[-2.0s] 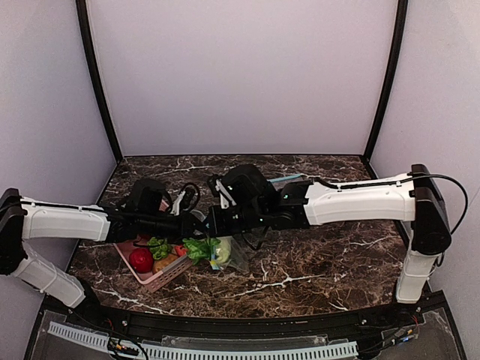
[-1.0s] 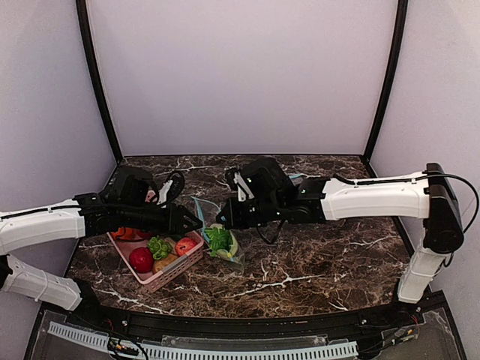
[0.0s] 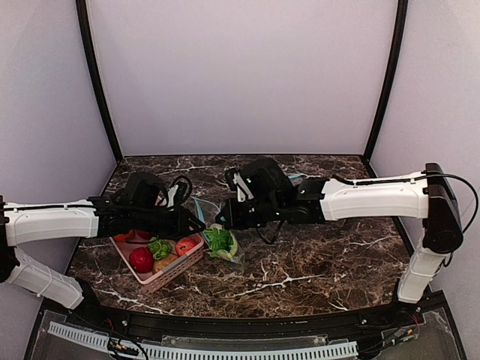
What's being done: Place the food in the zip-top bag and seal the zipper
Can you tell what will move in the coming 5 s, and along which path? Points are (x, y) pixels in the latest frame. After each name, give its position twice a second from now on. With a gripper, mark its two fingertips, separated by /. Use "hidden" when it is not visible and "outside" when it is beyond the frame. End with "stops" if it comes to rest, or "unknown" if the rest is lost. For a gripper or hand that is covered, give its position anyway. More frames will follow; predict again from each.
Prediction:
toy napa cabbage: (222, 242) (222, 242) (222, 242) (222, 242) (225, 242) (231, 241) (229, 243) (229, 247) stops
left gripper: (205, 228)/(205, 225) (206, 217)/(206, 214) (207, 214)/(207, 211) (207, 222)/(207, 219) (208, 225)/(208, 223) stops
right gripper: (215, 220)/(215, 218) (215, 220)/(215, 218) (215, 220)/(215, 218) (216, 220)/(216, 218) (223, 217)/(222, 214) (238, 211)/(234, 205) (230, 234)/(225, 228) (228, 247)/(222, 241) (234, 257)/(227, 250) (235, 243)/(227, 236) (239, 231)/(231, 223)

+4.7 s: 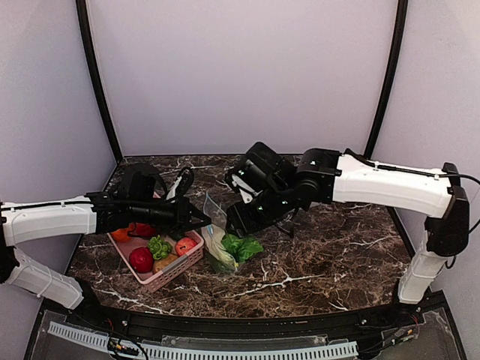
clear zip-top bag with blue zipper: (221, 238) (221, 240) (221, 240) (226, 236) (246, 224) (251, 221) (251, 220) (251, 220) (251, 222) (249, 224) (247, 229)
toy napa cabbage: (229, 247) (230, 249) (231, 249) (235, 245) (250, 235) (250, 226) (248, 223) (247, 222) (247, 222) (246, 221) (245, 226)
left gripper: (211, 222)/(211, 220) (211, 226)/(211, 223) (213, 225)/(213, 222) (221, 216)/(221, 214) (232, 205)/(231, 201) (223, 241)/(222, 237) (229, 248)/(228, 245) (240, 247)/(239, 244) (244, 245)/(243, 242) (240, 241)/(239, 238) (234, 242)/(233, 239)
right gripper: (236, 237)/(227, 229) (234, 231)/(226, 224) (226, 229)/(221, 224) (228, 221)/(225, 217) (243, 211)/(241, 207) (247, 204)/(245, 201) (247, 202)/(245, 199) (246, 200)/(244, 197) (250, 199)/(247, 194) (260, 199)/(256, 189) (261, 201)/(254, 189)

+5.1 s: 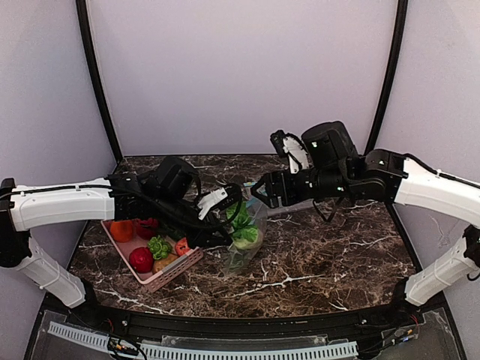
clear zip-top bag with blue zipper: (246, 229) (244, 235) (242, 238) (239, 237) (237, 236) (237, 236) (237, 236) (236, 236) (234, 237) stops
toy napa cabbage: (245, 227) (243, 231) (243, 234) (241, 236) (238, 238) (237, 240) (236, 240) (236, 240) (234, 241) (231, 241) (230, 240)
left gripper: (233, 243)/(232, 240) (230, 245)/(229, 242) (228, 244)/(227, 241) (225, 242)/(225, 239) (224, 241)/(223, 238) (221, 241)/(220, 238) (217, 240)/(216, 237) (216, 240)/(215, 237) stops
right gripper: (259, 201)/(251, 190) (248, 220)/(240, 212) (245, 231)/(238, 227) (248, 237)/(241, 231) (244, 241)/(238, 235) (241, 233)/(234, 227) (241, 222)/(232, 216) (235, 234)/(227, 229) (229, 241)/(223, 236) (225, 243)/(220, 238) (234, 234)/(229, 228)

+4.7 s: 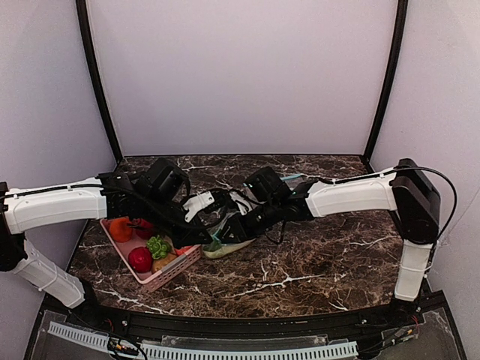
clear zip-top bag with blue zipper: (230, 237) (231, 233) (232, 230) (232, 230) (232, 229) stops
left gripper: (212, 241)/(211, 238) (213, 239)/(212, 236) (214, 236)/(214, 233) (215, 237)/(214, 234) (216, 237)/(215, 234) (216, 239)/(217, 235) (201, 242)/(209, 234) (170, 234)/(177, 223) (161, 242)/(170, 235) (161, 246)/(169, 240) (158, 248)/(166, 242)
right gripper: (223, 243)/(219, 238) (240, 229)/(234, 223) (258, 221)/(251, 215) (255, 216)/(249, 210) (252, 213)/(247, 208) (248, 209)/(245, 206) (244, 204)/(242, 201) stops

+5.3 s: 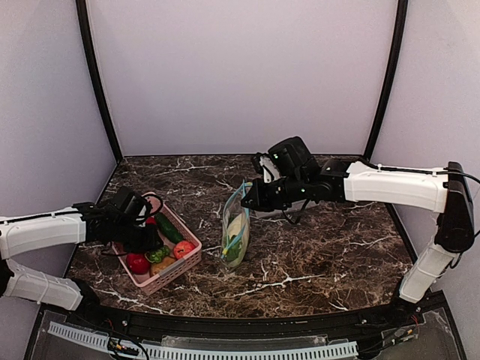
toy napa cabbage: (236, 241) (236, 241) (237, 239) (236, 236) (234, 236) (234, 236) (236, 237) (237, 237) (240, 235) (242, 234) (244, 233)
green grape bunch: (157, 252) (157, 241) (166, 217) (189, 195) (214, 196) (222, 209) (223, 222) (221, 233) (222, 234) stops
red pomegranate: (137, 262) (136, 254) (133, 249) stops
left gripper: (156, 249)/(163, 243) (155, 234)/(161, 227) (163, 208)/(169, 201) (188, 183)/(193, 176) (216, 184)/(221, 178) (225, 198)/(230, 191) (233, 210)/(237, 202) (238, 217)/(242, 210) (233, 232)/(235, 226) (228, 247)/(229, 243) (224, 252)/(224, 249)
right gripper: (242, 205)/(241, 202) (241, 205)/(240, 202) (240, 204)/(239, 201) (237, 202)/(235, 199) (234, 202)/(232, 199) (233, 202)/(231, 199) stops

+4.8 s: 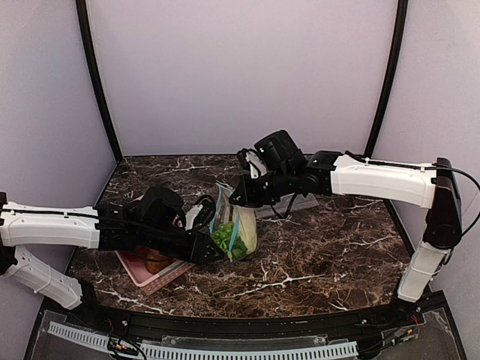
clear zip-top bag with blue zipper: (235, 224) (235, 226) (239, 229) (239, 231) (243, 230) (243, 229) (242, 229) (242, 229) (238, 229) (230, 228) (235, 236)
toy napa cabbage: (244, 233) (245, 232) (247, 236) (245, 238) (250, 237) (251, 237) (251, 236) (251, 236) (246, 236) (238, 236) (244, 245)
green grape bunch: (224, 236) (226, 233) (221, 233) (215, 236) (217, 236) (218, 236) (220, 236) (227, 231) (227, 227) (221, 226) (225, 236)
left gripper: (224, 257)/(224, 254) (222, 242)/(222, 239) (222, 224)/(222, 222) (229, 218)/(228, 214) (209, 216)/(213, 210) (197, 236)/(199, 230) (207, 245)/(207, 242) (221, 235)/(221, 232) (228, 221)/(228, 218) (228, 211)/(228, 208) (209, 221)/(214, 215)

